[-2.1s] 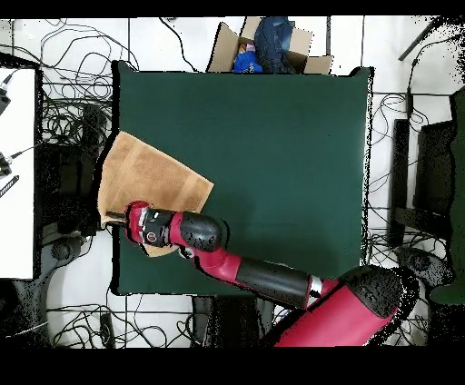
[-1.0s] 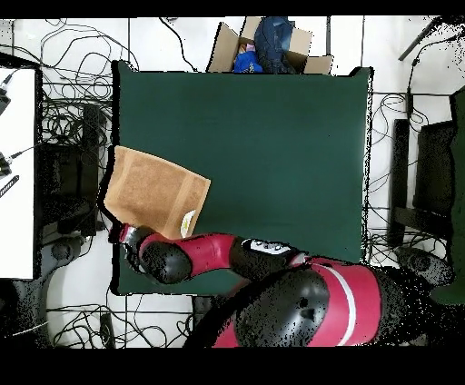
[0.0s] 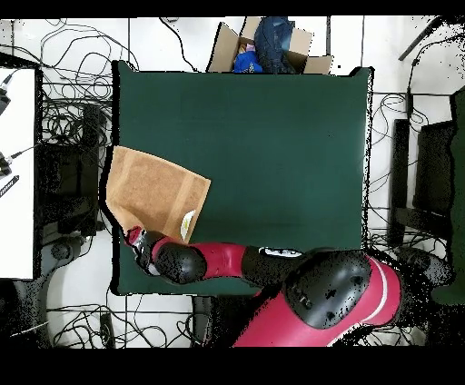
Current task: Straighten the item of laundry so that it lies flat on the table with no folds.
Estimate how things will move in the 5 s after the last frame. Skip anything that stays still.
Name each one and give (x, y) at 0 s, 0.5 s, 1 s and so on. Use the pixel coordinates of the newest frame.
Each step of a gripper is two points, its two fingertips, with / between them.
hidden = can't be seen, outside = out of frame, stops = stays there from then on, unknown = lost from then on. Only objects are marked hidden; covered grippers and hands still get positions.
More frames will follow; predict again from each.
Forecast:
tan towel: (150, 199) (149, 200) (148, 204) (146, 207) (145, 209) stops
gripper: (130, 232)/(130, 232) (116, 240)/(116, 240) (111, 246)/(111, 246) (106, 251)/(106, 251) (104, 254)/(104, 254) (98, 253)/(105, 256) (95, 255)/(105, 259) (101, 273)/(112, 278) (120, 301)/(133, 306) (144, 272)/(156, 276) (152, 257)/(164, 259)

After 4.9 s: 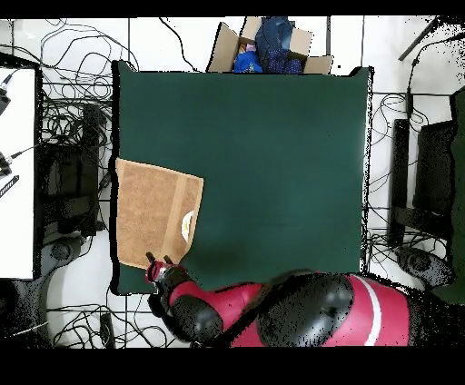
gripper: (151, 255)/(163, 257) (155, 278)/(167, 280) (168, 281)/(180, 282) (188, 277)/(199, 280) (205, 283)/(216, 287) (211, 261)/(223, 264) (213, 237)/(225, 240) (216, 221)/(228, 224) (220, 203)/(232, 207) (219, 188)/(231, 193) (206, 184)/(217, 189)

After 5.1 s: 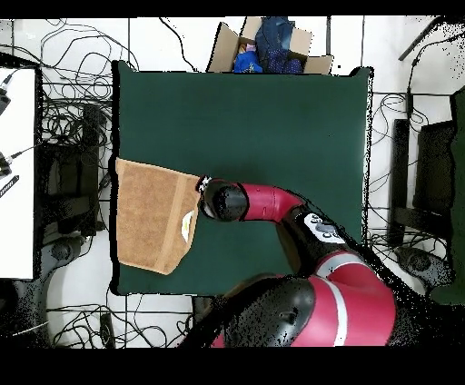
gripper: (204, 184)/(215, 189) (204, 184)/(214, 190) (204, 182)/(214, 189) (203, 181)/(212, 188) (193, 182)/(202, 189) (176, 186)/(186, 192) (174, 187)/(183, 193) (176, 191)/(176, 191) (176, 191)/(176, 191) (188, 192)/(188, 192) (201, 197)/(201, 197)

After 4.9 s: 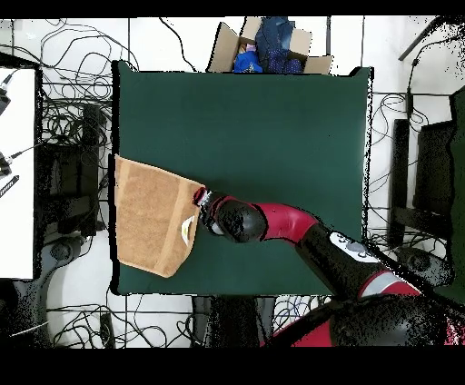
tan towel: (147, 213) (151, 214) (160, 216) (170, 219) (181, 222) (187, 223) (189, 222) (193, 222) (199, 222) (205, 222) (209, 222)
gripper: (200, 196)/(200, 196) (205, 202)/(205, 202) (221, 211)/(221, 211) (235, 225)/(235, 225) (246, 232)/(246, 232) (251, 232)/(251, 232) (252, 228)/(252, 228) (257, 226)/(257, 226) (263, 226)/(263, 226) (268, 227)/(268, 227) (275, 227)/(275, 227)

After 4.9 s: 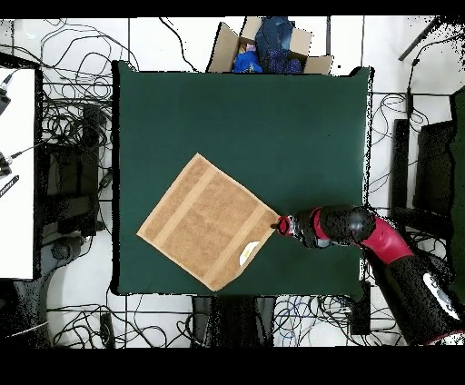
gripper: (273, 227)/(273, 227) (275, 228)/(282, 227) (279, 229)/(287, 227) (287, 231)/(296, 230) (288, 234)/(299, 232) (243, 205)/(256, 203) (203, 204)/(216, 205) (215, 223)/(228, 226) (218, 232)/(231, 235) (227, 235)/(227, 235) (224, 235)/(224, 235)

